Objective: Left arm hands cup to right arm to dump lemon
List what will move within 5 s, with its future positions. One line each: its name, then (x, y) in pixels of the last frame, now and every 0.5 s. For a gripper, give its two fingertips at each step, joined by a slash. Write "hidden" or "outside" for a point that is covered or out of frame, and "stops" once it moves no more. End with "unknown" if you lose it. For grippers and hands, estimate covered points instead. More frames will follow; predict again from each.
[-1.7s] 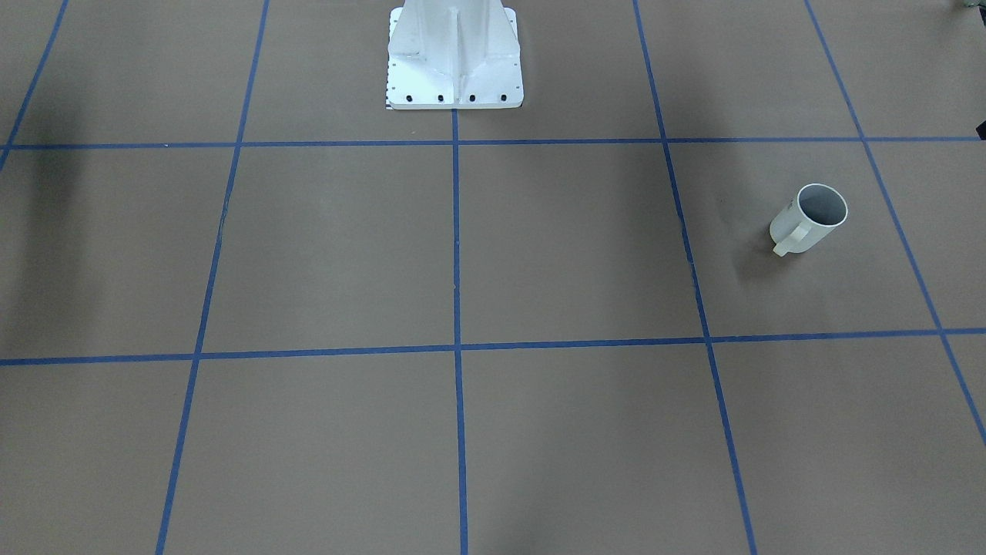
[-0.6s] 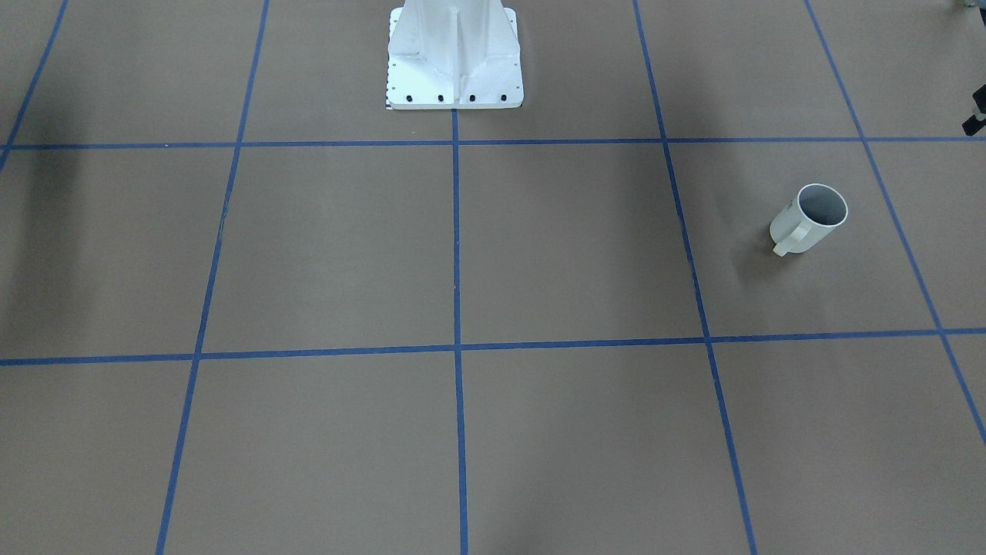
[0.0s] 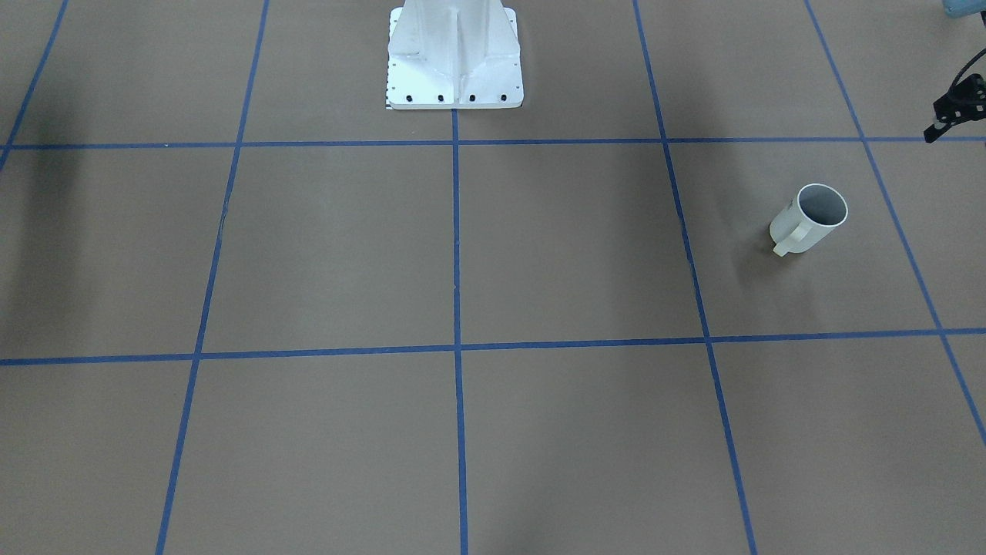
white mug: (809, 219) (809, 219) (809, 219) (809, 219) (809, 219) (809, 219) (809, 219) (793, 223) (765, 231) (735, 239) (629, 235)
robot's left gripper: (949, 156)/(895, 143) (910, 179)/(859, 163) (899, 196)/(850, 180) (889, 210)/(840, 194) (880, 218)/(832, 202) (870, 225)/(823, 209) (853, 224)/(821, 213) (831, 221)/(829, 220) (814, 215)/(812, 215) (768, 229)/(766, 229) (662, 221)/(660, 222)
robot's right gripper: outside outside outside outside outside outside outside outside outside outside (104, 243)/(37, 280)

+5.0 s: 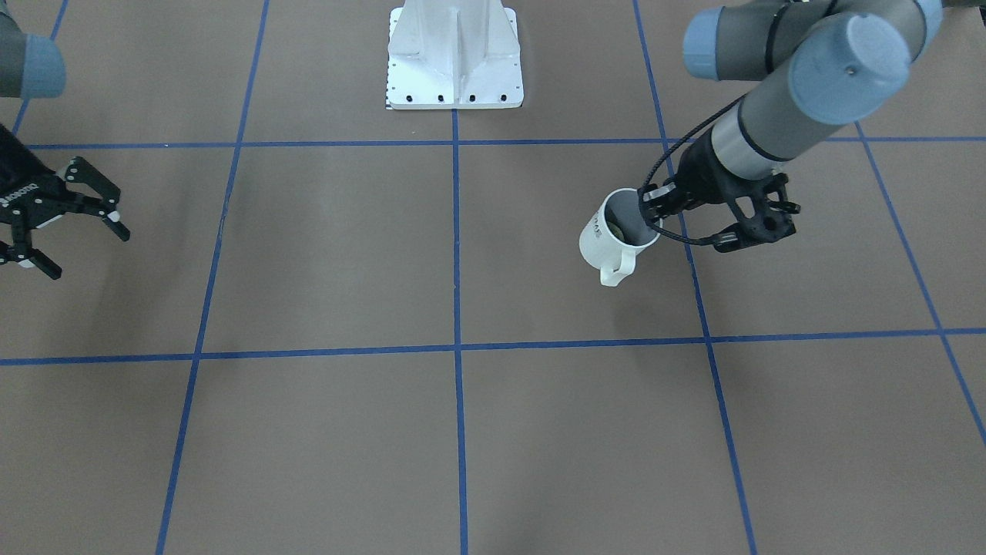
white mug: (619, 234) (570, 233) (522, 232) (491, 237) (479, 247) (464, 235) (448, 222) (432, 210) (427, 202) (423, 195) (420, 189)
yellow-green lemon: hidden hidden hidden (489, 233) (478, 244) (462, 232) (446, 219) (430, 207) (425, 198) (420, 190) (417, 184)
robot's left gripper: (652, 220)/(649, 220) (549, 201)/(547, 202) (526, 204)/(523, 205) (515, 221)/(512, 222) (499, 214)/(496, 215) (476, 197)/(473, 198) (466, 190)/(464, 192) (458, 184)/(456, 185) (453, 176)/(451, 177) (448, 167)/(446, 168) (445, 162)/(443, 163)
robot's right gripper: (117, 245)/(51, 281) (243, 241)/(181, 280) (350, 210)/(295, 245) (413, 176)/(359, 208) (440, 176)/(385, 203) (455, 178)/(398, 202) stops

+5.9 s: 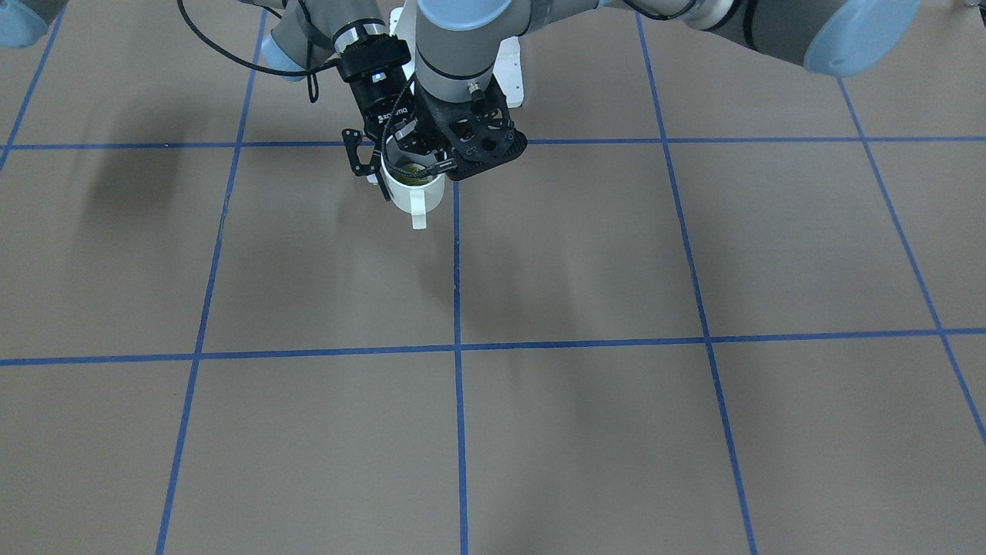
white mug: (414, 180) (377, 189) (340, 198) (304, 207) hidden hidden hidden hidden hidden hidden hidden
yellow-green lemon: (413, 174) (377, 186) (342, 197) (306, 209) hidden hidden hidden hidden hidden hidden hidden
robot's left gripper: (440, 153)/(437, 154) (443, 143)/(429, 148) (477, 121)/(414, 141) (487, 120)/(423, 140) (495, 126)/(433, 147) stops
robot's right gripper: (450, 181)/(393, 203) (446, 185)/(393, 205) (431, 192)/(377, 211) (297, 229)/(237, 243) (139, 226)/(88, 244) outside outside outside outside outside outside

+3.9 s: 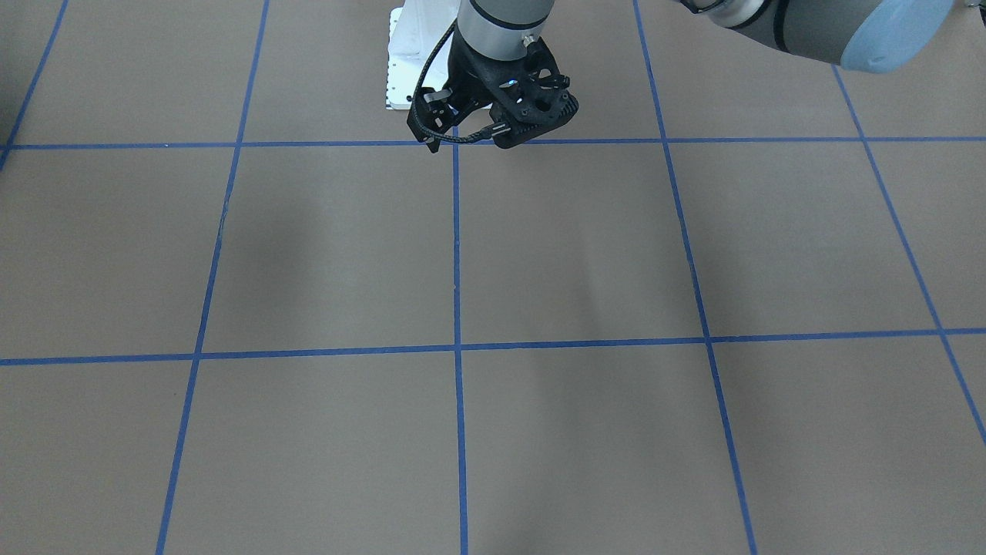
white mug: hidden hidden hidden hidden hidden hidden hidden hidden hidden (2, 230) (68, 249)
robot's right gripper: outside outside outside outside outside outside outside outside outside outside (76, 256)/(73, 286)

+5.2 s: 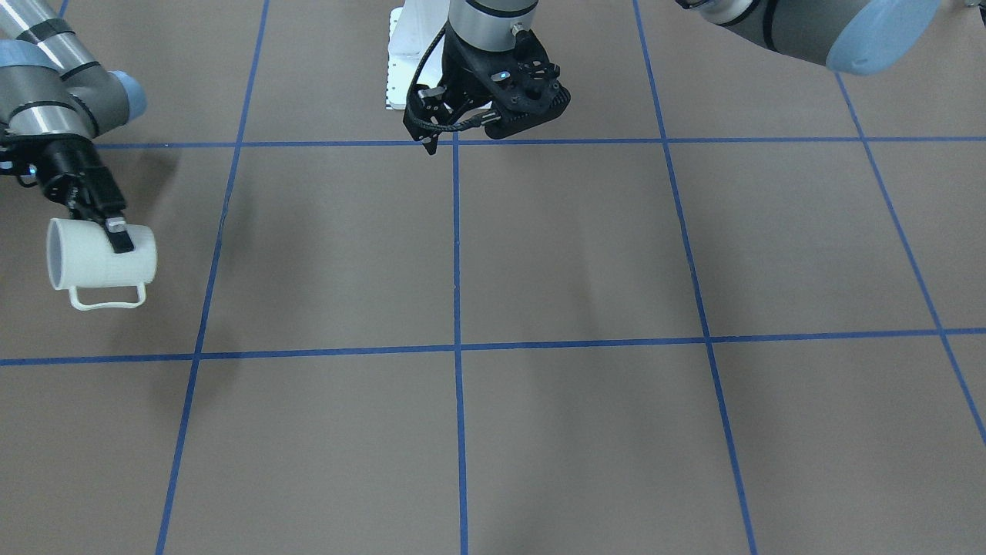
white mug: (102, 259) (226, 243) (347, 227) (403, 193) (410, 187) stops
robot's left gripper: (491, 128)/(431, 150) (494, 133)/(434, 155) (496, 138)/(436, 160) (486, 139)/(426, 162) (476, 137)/(419, 160) (471, 138)/(421, 158) (458, 142)/(426, 155) (451, 142)/(427, 151) (448, 143)/(424, 152) stops
robot's right gripper: (148, 262)/(128, 292) (330, 258)/(281, 279) (418, 219)/(362, 231) (441, 206)/(384, 214) (443, 205)/(386, 213) (444, 200)/(388, 209) stops

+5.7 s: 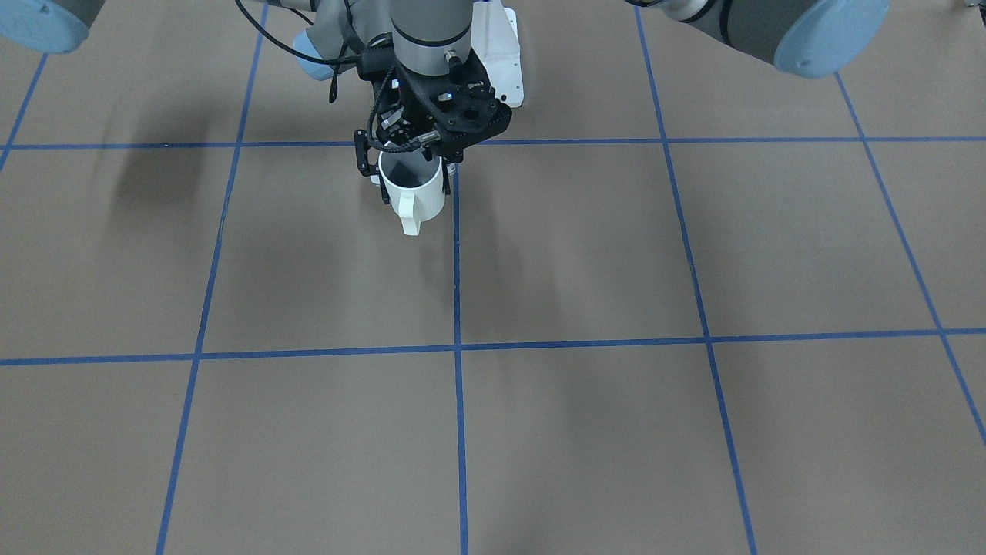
white mug: (413, 183) (412, 182) (411, 180) (409, 177) (404, 167) (446, 164) (532, 168) (617, 172) (685, 185) (745, 202) (793, 216)
robot's left gripper: (443, 150)/(427, 156) (443, 150)/(428, 156) (438, 151)/(431, 154) (433, 149)/(431, 150) (428, 142)/(425, 143) (459, 125)/(457, 126) (568, 123)/(566, 124) (671, 154)/(668, 155) (775, 174)/(772, 174) (820, 195)/(817, 195) (825, 207)/(823, 206)
robot's right gripper: (446, 196)/(389, 205) (445, 196)/(389, 205) (445, 195)/(389, 204) (446, 194)/(383, 204) (444, 198)/(383, 207) (427, 209)/(367, 218) (386, 254)/(326, 265) (311, 297)/(250, 313) (144, 311)/(75, 331) outside outside

